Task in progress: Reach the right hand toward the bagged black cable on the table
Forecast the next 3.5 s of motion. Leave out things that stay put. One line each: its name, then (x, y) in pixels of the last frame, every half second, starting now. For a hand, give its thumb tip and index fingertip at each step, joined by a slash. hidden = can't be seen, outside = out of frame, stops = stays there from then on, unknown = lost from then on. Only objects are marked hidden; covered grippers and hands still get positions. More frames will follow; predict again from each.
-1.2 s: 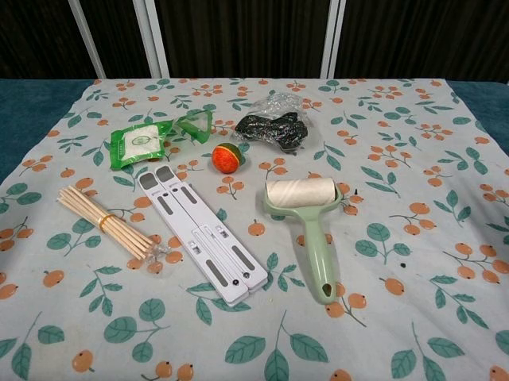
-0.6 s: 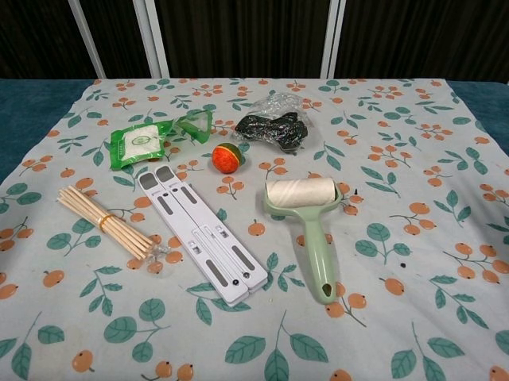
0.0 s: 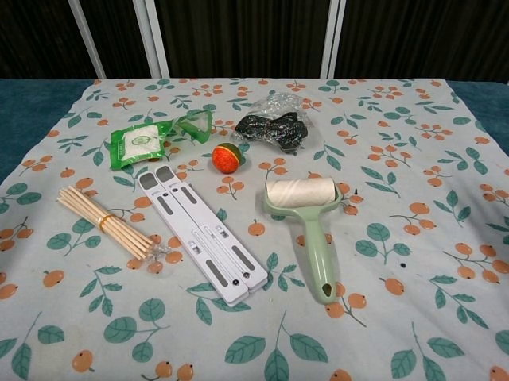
bagged black cable: (273, 124) (273, 124) (273, 124) (273, 124) (273, 124) (273, 127) (280, 132) (286, 129)
five-fingered robot hand: outside (483, 98)/(507, 48) (387, 142)/(369, 75) (300, 147)/(284, 88) (274, 148)/(262, 91) (266, 151)/(255, 111) (273, 146)/(265, 120) (278, 141)/(273, 113)

